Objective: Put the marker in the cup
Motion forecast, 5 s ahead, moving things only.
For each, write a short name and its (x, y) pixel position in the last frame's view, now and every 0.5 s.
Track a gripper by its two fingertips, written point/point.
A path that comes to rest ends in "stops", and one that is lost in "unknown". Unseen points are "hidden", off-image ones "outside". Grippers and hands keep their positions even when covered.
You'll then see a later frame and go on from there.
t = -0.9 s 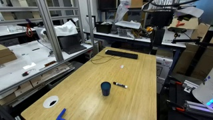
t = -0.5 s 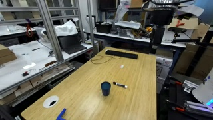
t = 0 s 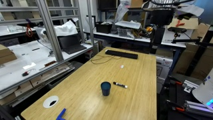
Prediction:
gripper: (150, 48)/(152, 53) (150, 48)/(152, 53) (149, 51)/(151, 57) (138, 62)/(137, 68) (130, 64)/(128, 71) (128, 64)/(125, 71) (127, 65)/(124, 72) (127, 70)/(123, 76) (121, 78)/(117, 83) (117, 79)/(113, 85) (117, 80)/(113, 86)

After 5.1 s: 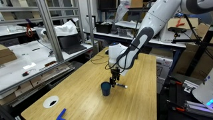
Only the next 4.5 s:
black and white marker: (120, 85) (120, 85) (120, 86) (117, 83) (111, 74) (106, 76) (104, 80) (104, 87) (105, 89) (105, 89)
gripper: (118, 80)/(113, 86) (118, 81)/(114, 87) (116, 84)/(114, 85) (112, 81)/(111, 82) (106, 71)/(105, 72) (100, 72)/(99, 73) (99, 76)/(98, 77) (98, 81)/(96, 84) (102, 79)/(98, 86) (106, 72)/(101, 78)

